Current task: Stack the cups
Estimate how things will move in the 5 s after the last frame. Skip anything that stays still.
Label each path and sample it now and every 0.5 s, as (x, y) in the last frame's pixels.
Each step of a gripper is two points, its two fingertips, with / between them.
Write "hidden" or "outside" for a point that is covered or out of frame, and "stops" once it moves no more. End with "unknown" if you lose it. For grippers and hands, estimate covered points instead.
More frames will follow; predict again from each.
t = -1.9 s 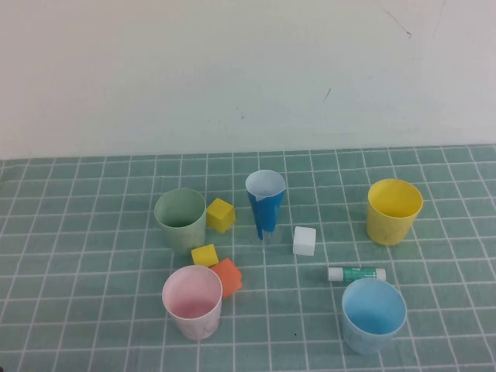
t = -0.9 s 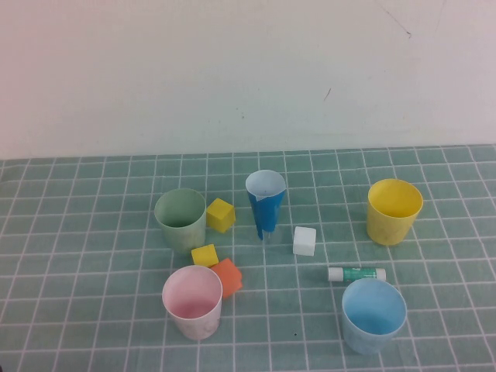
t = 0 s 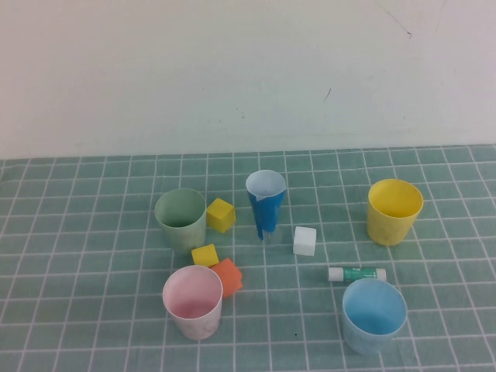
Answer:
green cup: (181, 220) (181, 220) (181, 220) (181, 220) (181, 220) (183, 220) (184, 219) (170, 200) (176, 266) (192, 261) (191, 272)
robot's left gripper: outside outside outside (96, 199)/(96, 199) (151, 183)/(189, 189) (158, 202)/(193, 210) (174, 217)/(176, 217) (148, 182)/(150, 183) (164, 263)/(165, 263) (178, 247)/(179, 247) (173, 254)/(175, 256)

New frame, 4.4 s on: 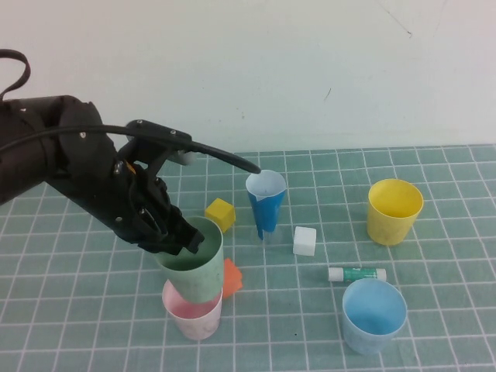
green cup: (192, 259) (191, 270) (191, 281) (190, 291) stops
light blue cup: (374, 315) (374, 315) (374, 315) (374, 315) (374, 315) (374, 315) (381, 253) (396, 187) (405, 185) (399, 197) (396, 202)
robot's left gripper: (178, 244)/(179, 245) (174, 254)/(175, 255) (166, 243)/(180, 250) (60, 126)/(61, 126) outside (2, 324)/(2, 325) (2, 316)/(2, 316) (3, 313)/(3, 313) (12, 312)/(12, 312) stops
robot's right gripper: outside outside outside (491, 317)/(491, 317) (405, 294)/(406, 278) (377, 305)/(380, 278) (376, 282)/(376, 280) (413, 125)/(413, 123) (414, 163)/(415, 162) (402, 185)/(409, 178) (397, 206)/(407, 196)

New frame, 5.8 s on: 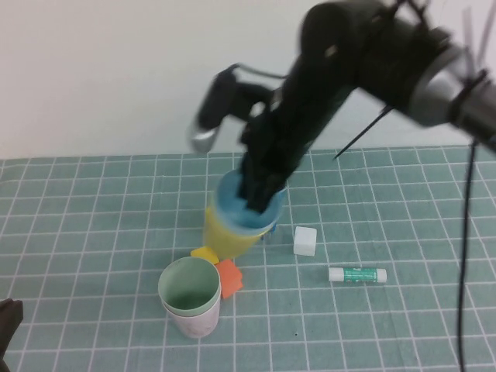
green cup: (190, 291) (190, 289) (200, 293) (207, 297) (201, 299) (193, 301) (188, 301) stops
pink cup: (193, 301) (193, 301) (199, 303) (204, 307) (200, 310) (194, 311) stops
light blue cup: (243, 210) (209, 242) (210, 267) (214, 286) (203, 285) (191, 287) (184, 288) stops
yellow cup: (236, 221) (203, 253) (205, 275) (211, 292) (202, 292) (192, 294) (186, 295) stops
robot's left gripper: (15, 310)/(15, 310) (16, 310)/(16, 310) (16, 311)/(16, 311) (16, 311)/(16, 311) (16, 311)/(16, 311) (16, 311)/(17, 311) outside outside outside (0, 319)/(0, 319) outside
robot's right gripper: (247, 192)/(248, 190) (205, 232)/(205, 230) (213, 258)/(214, 255) (210, 271)/(215, 254) (186, 256)/(192, 239) (206, 252)/(208, 246) (339, 80)/(339, 80) outside outside outside outside

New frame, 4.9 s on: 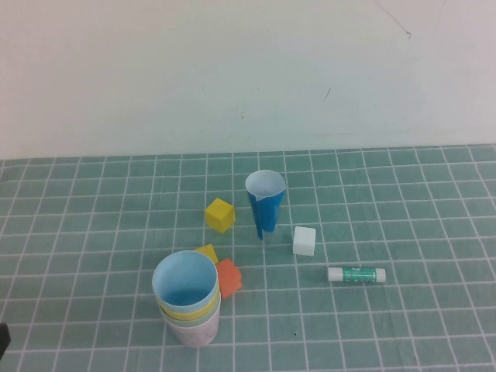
robot's left gripper: outside (18, 352)/(18, 352) outside outside stops

